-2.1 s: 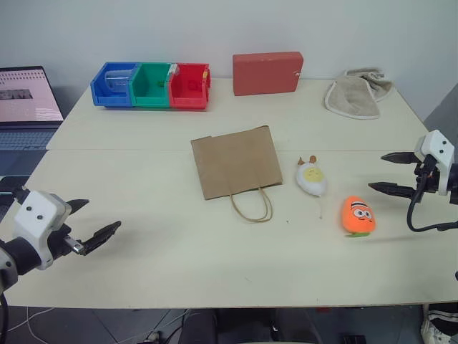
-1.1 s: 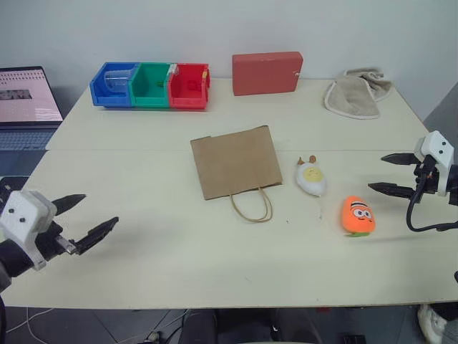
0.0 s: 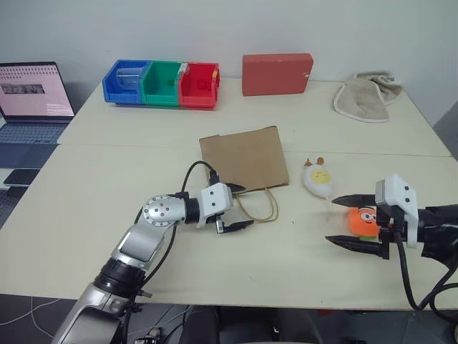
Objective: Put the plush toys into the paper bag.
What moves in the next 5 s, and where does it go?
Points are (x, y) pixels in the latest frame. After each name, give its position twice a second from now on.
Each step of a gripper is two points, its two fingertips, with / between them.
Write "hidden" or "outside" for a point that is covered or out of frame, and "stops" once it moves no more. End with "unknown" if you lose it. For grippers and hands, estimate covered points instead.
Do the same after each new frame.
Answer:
brown paper bag: (245, 162) (245, 162) (245, 163) (248, 165) (252, 168) (250, 168) (247, 165) (240, 163) (233, 164) (229, 164) (223, 162)
left gripper: (246, 188)/(254, 221) (257, 199)/(259, 215) (263, 206)/(263, 209) (266, 191)/(266, 194) (263, 169)/(263, 173) (256, 141)/(256, 144) (258, 140)/(258, 143) (260, 147)/(260, 151) (258, 149)/(258, 152) (256, 144)/(256, 148) (248, 126)/(248, 130)
right gripper: (331, 201)/(325, 237) (328, 204)/(321, 241) (330, 209)/(322, 242) (287, 199)/(282, 215) (249, 189)/(247, 192) (254, 198)/(252, 201) (248, 190)/(246, 193) (240, 177)/(238, 180) (236, 178)/(234, 181) (235, 184)/(234, 186) (235, 188)/(233, 191)

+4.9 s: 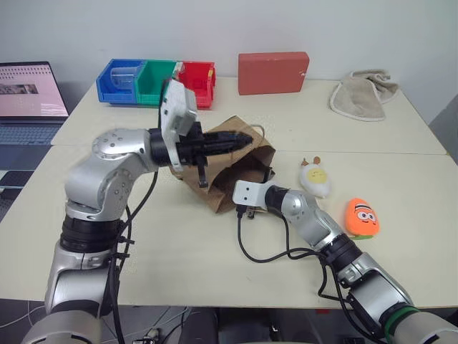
brown paper bag: (225, 163) (217, 158) (222, 162) (228, 164) (236, 168) (238, 168) (237, 166) stops
left gripper: (253, 138)/(253, 141) (230, 80)/(230, 84) (248, 137)/(248, 140) (254, 146)/(254, 149) (259, 152)/(259, 155) (262, 155)/(262, 158) (255, 158)/(255, 161) (247, 144)/(248, 148) (243, 141)/(244, 145) (243, 147)/(244, 150) (242, 153)/(242, 156)
right gripper: (235, 188)/(233, 191) (235, 188)/(234, 191) (235, 173)/(233, 176) (239, 175)/(237, 178) (243, 180)/(241, 183) (244, 183)/(243, 186) (250, 168)/(248, 171) (254, 165)/(251, 167) (290, 149)/(287, 150) (328, 120)/(325, 120) (320, 150)/(315, 162)

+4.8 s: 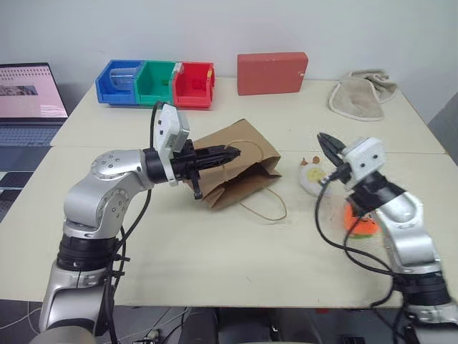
fried egg plush toy: (313, 178) (313, 178) (313, 176) (299, 184) (261, 183) (233, 178) (228, 179) (228, 180) (228, 180) (227, 179) (226, 177)
orange carrot plush toy: (360, 217) (360, 217) (360, 217) (360, 217) (362, 218) (364, 219) (364, 219) (364, 219) (364, 216) (341, 201) (281, 183)
left gripper: (240, 150)/(240, 153) (245, 156)/(245, 159) (244, 156)/(244, 159) (245, 149)/(245, 152) (247, 143)/(247, 147) (248, 143)/(248, 145) (248, 144)/(248, 147) (251, 147)/(251, 150) (252, 148)/(252, 151) (250, 144)/(250, 146) (249, 140)/(249, 143)
right gripper: (321, 133)/(318, 135) (319, 176)/(310, 203) (320, 179)/(315, 191) (312, 187)/(310, 193) (275, 183)/(273, 190) (238, 178)/(236, 184) (238, 173)/(237, 196) (309, 187)/(305, 219) (358, 201)/(354, 222) (343, 194)/(342, 207) (283, 177)/(283, 188)

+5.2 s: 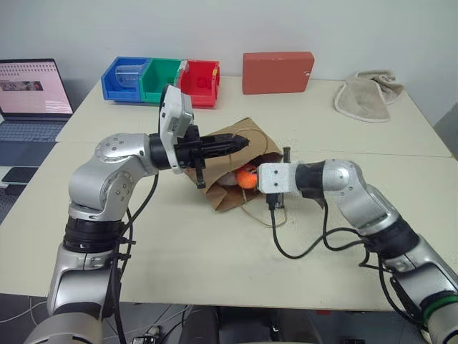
brown paper bag: (234, 164) (233, 163) (232, 164) (232, 164) (233, 163) (234, 158) (259, 159) stops
fried egg plush toy: (226, 176) hidden hidden hidden hidden (223, 163) hidden hidden hidden hidden hidden
orange carrot plush toy: (251, 176) (249, 170) (247, 171) (245, 171) (247, 172) (248, 161) (276, 153) hidden hidden (275, 152) hidden
left gripper: (249, 140)/(249, 143) (250, 141)/(250, 144) (250, 140)/(250, 143) (250, 140)/(250, 143) (250, 140)/(250, 143) (242, 117)/(243, 120) (254, 92)/(255, 95) (241, 110)/(245, 119) (222, 122)/(231, 138) (210, 133)/(224, 155) (213, 139)/(224, 163)
right gripper: (250, 170)/(250, 180) (260, 170)/(257, 186) (272, 176)/(266, 200) (283, 183)/(274, 214) (272, 199)/(269, 204) (282, 187)/(281, 190) (306, 155)/(306, 158) (301, 154)/(300, 168) (302, 154)/(298, 182) (301, 155)/(296, 196) (301, 158)/(297, 197)

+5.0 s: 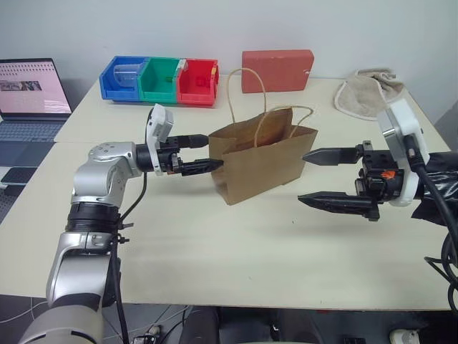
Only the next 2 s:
brown paper bag: (261, 156) (261, 157) (264, 160) (272, 164) (296, 186)
left gripper: (213, 139)/(224, 163) (223, 143)/(237, 168) (230, 152)/(240, 163) (240, 155)/(241, 158) (262, 168)/(263, 171)
right gripper: (301, 158)/(297, 197) (298, 163)/(293, 204) (297, 159)/(291, 203) (316, 163)/(306, 205) (367, 175)/(351, 216)

